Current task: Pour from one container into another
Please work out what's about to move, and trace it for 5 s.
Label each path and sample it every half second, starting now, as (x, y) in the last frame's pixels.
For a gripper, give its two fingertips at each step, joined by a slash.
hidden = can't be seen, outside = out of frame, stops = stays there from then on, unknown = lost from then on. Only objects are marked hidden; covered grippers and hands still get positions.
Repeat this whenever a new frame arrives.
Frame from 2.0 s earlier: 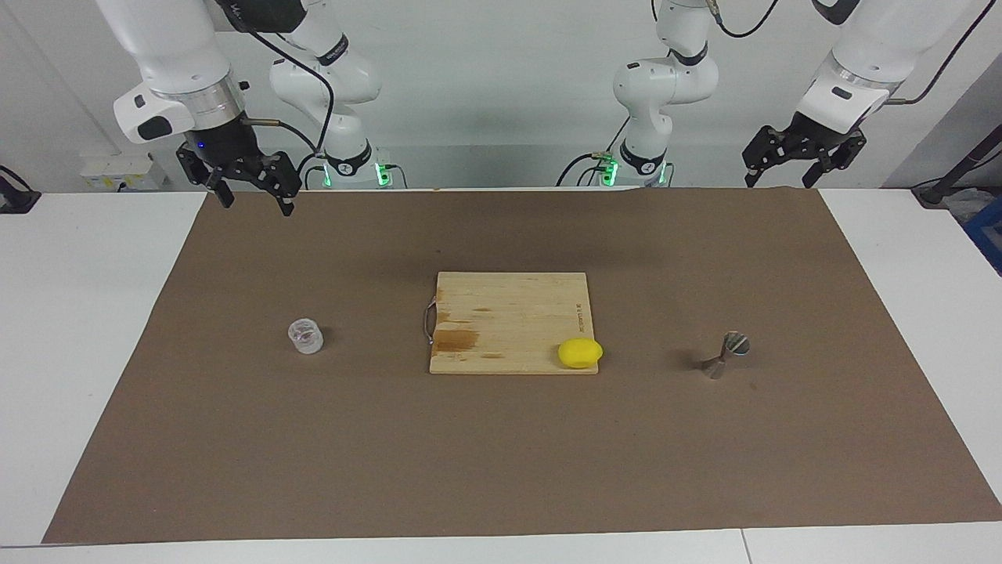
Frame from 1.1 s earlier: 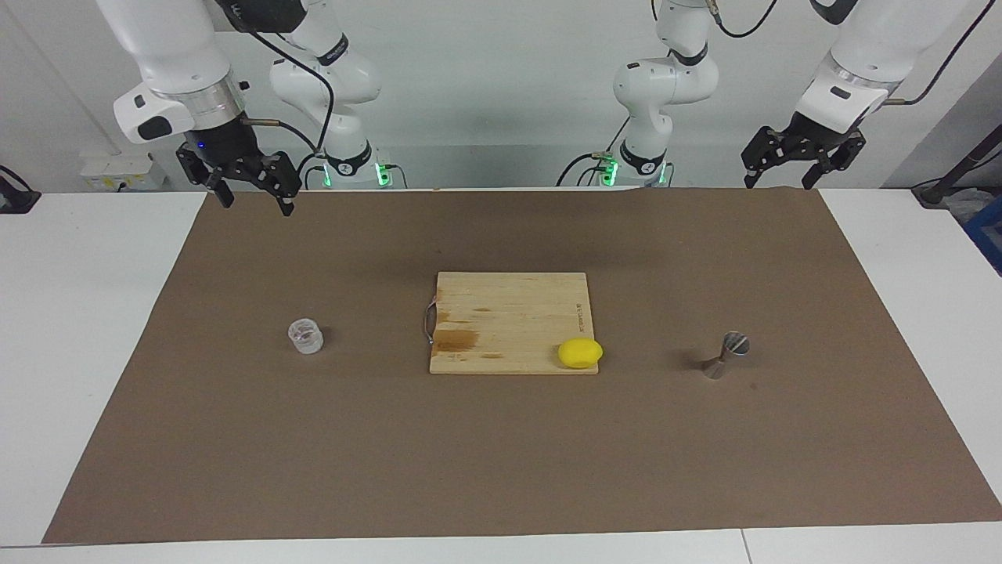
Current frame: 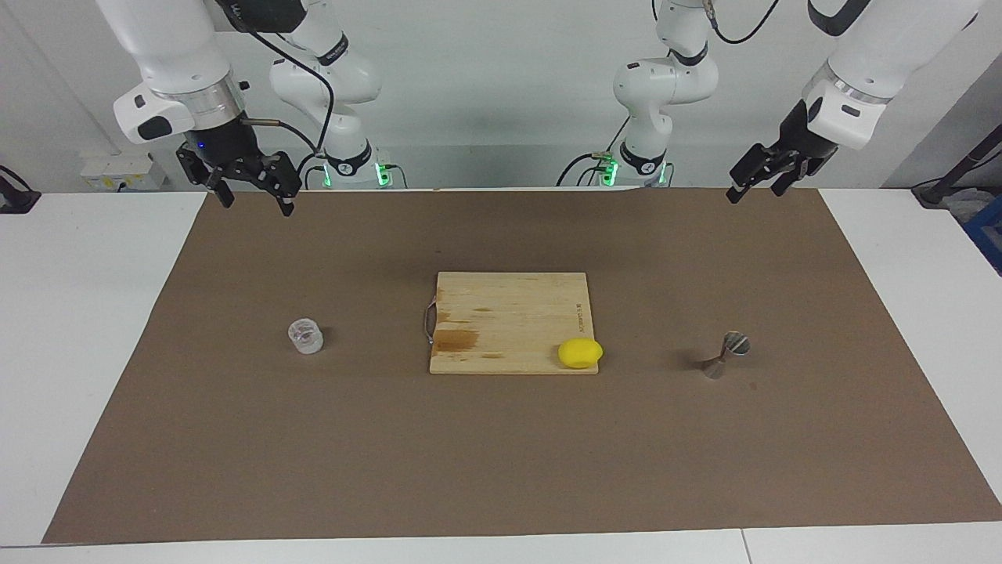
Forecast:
metal jigger: (725, 356) (725, 356) (725, 356) (725, 356) (725, 356) (725, 356) (725, 356) (725, 356) (724, 355) (698, 351) (614, 340)
robot's left gripper: (735, 197)/(777, 191) (744, 266)/(745, 236) (769, 322)/(736, 284) (768, 343)/(735, 305) (761, 356)/(727, 318) (754, 357)/(721, 320) (748, 357)/(717, 321) (747, 359)/(716, 326) (739, 357)/(718, 334) (725, 354)/(707, 333) (620, 339)/(610, 316)

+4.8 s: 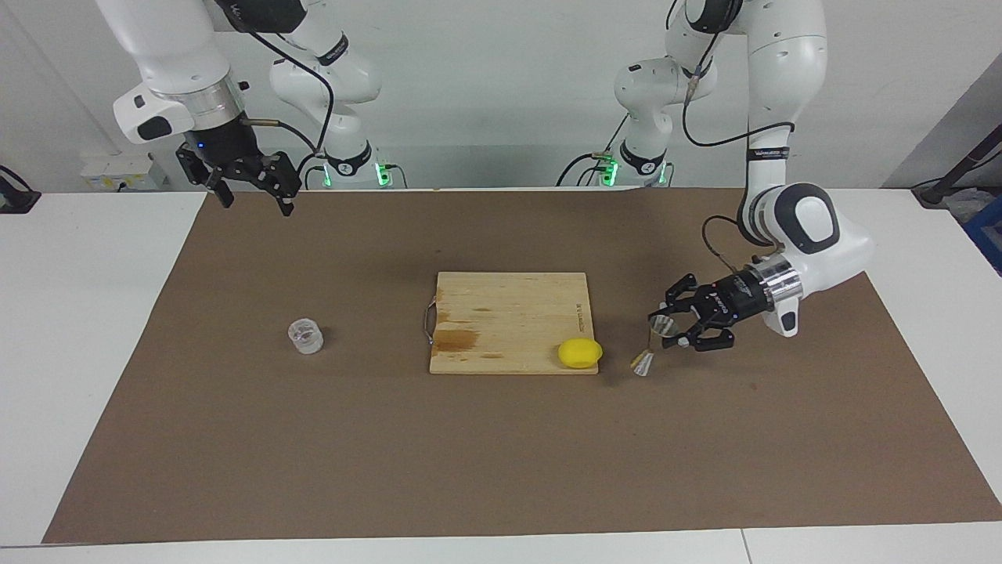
metal jigger: (653, 345) (546, 333) (493, 318) (470, 310) stops
robot's left gripper: (665, 345)/(652, 322) (550, 333)/(541, 311) (482, 318)/(474, 297) (466, 312)/(459, 292) (463, 309)/(455, 290) (463, 310)/(455, 291) (477, 320)/(460, 284) (504, 313)/(492, 276) (636, 321)/(622, 283) (727, 322)/(716, 285) (740, 293)/(765, 268)
robot's right gripper: (231, 203)/(287, 211) (231, 203)/(287, 211) (230, 203)/(286, 211) (229, 202)/(282, 214) (242, 220)/(278, 243) (241, 266)/(256, 300) (255, 305)/(260, 343) (264, 322)/(269, 359) (280, 330)/(284, 368) (296, 327)/(301, 363) (300, 324)/(305, 360)

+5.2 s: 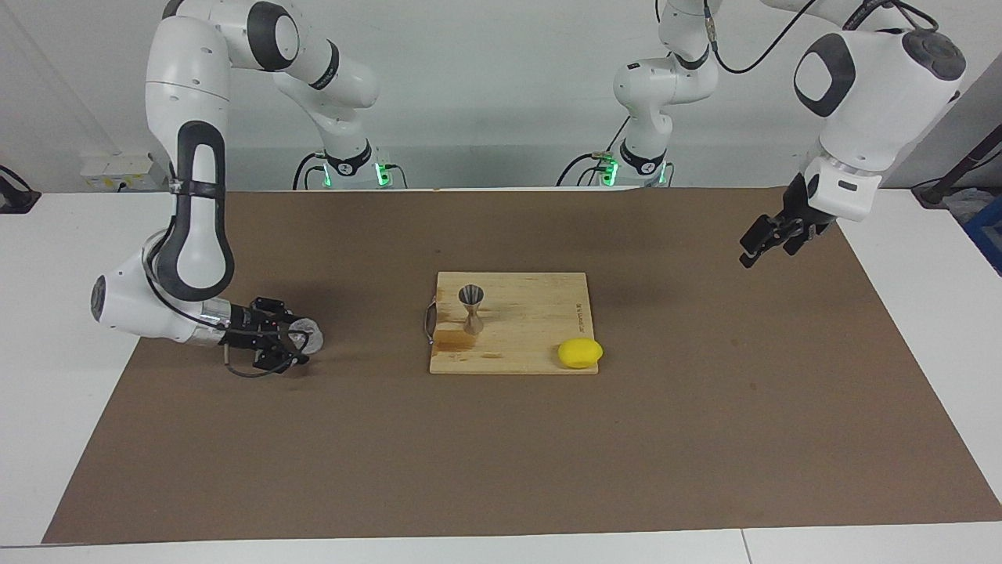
small clear glass: (305, 335) (305, 335) (307, 335) (313, 334) (344, 327) (388, 318) (421, 306) (435, 299) (446, 296) stops
robot's left gripper: (748, 265)/(787, 252) (750, 217)/(802, 213) (749, 209)/(801, 206) stops
robot's right gripper: (302, 324)/(306, 359) (306, 325)/(310, 358) (313, 332)/(314, 351) (313, 330)/(313, 350) (348, 323)/(348, 345) (397, 315)/(397, 338) (423, 305)/(428, 325) (431, 299)/(438, 319) (443, 293)/(453, 312) stops

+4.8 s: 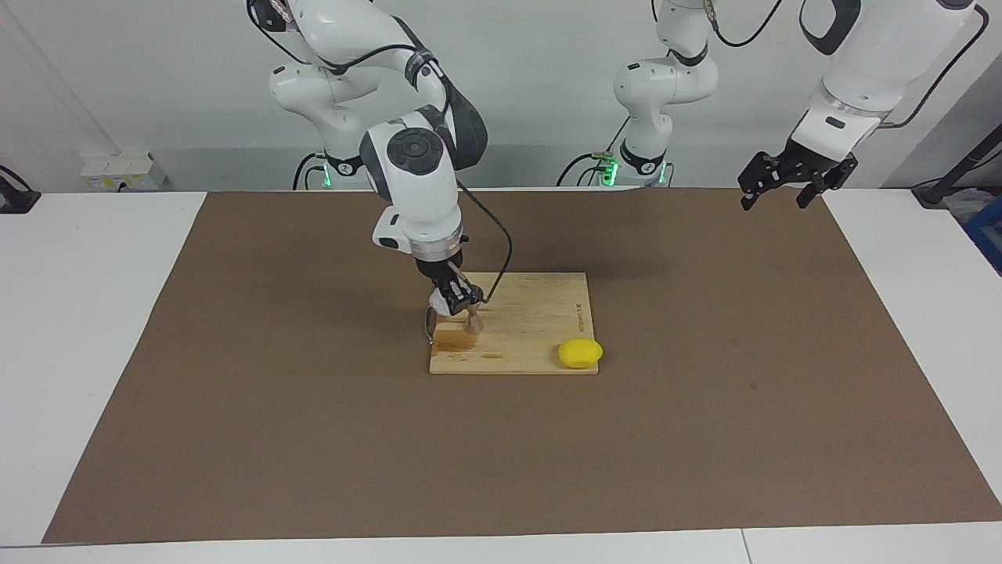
small clear glass: (446, 299) (445, 299) (445, 299) (445, 299) (445, 299) (444, 300) (439, 303) (419, 307) (391, 316) (363, 324) (342, 326)
robot's right gripper: (443, 294)/(455, 312) (440, 295)/(453, 313) (440, 295)/(453, 312) (438, 296)/(452, 313) (438, 296)/(452, 313) (438, 296)/(451, 313) (436, 297)/(448, 315) (419, 304)/(427, 324) (397, 315)/(400, 335) (360, 324)/(359, 344) (329, 328)/(326, 348)

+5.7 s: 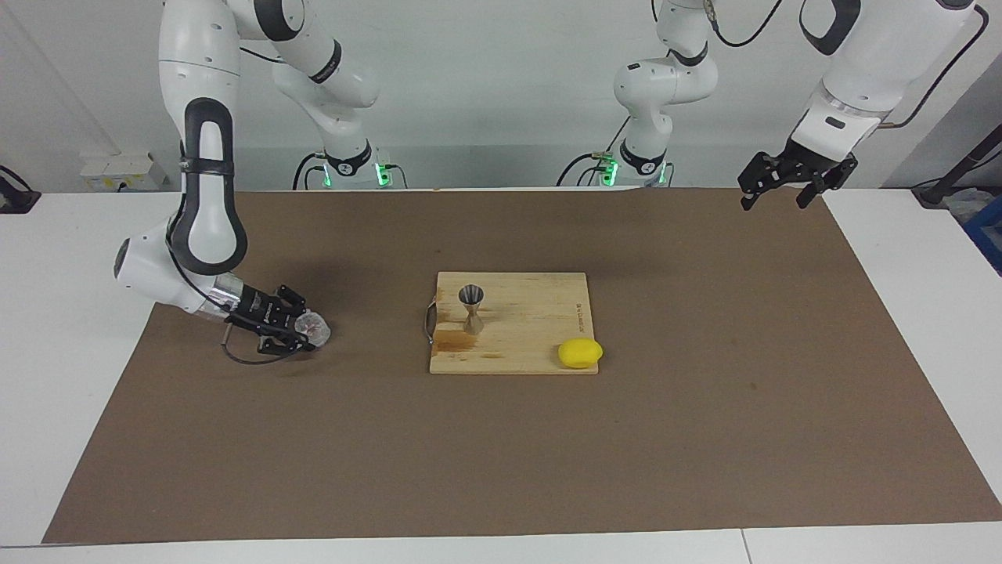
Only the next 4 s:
robot's right gripper: (319, 325)/(315, 347) (280, 309)/(275, 345) (260, 304)/(274, 330) (252, 307)/(284, 320) (277, 292)/(320, 298) (248, 233)/(300, 240) (256, 214)/(310, 223) (249, 220)/(303, 225) (245, 220)/(300, 224)

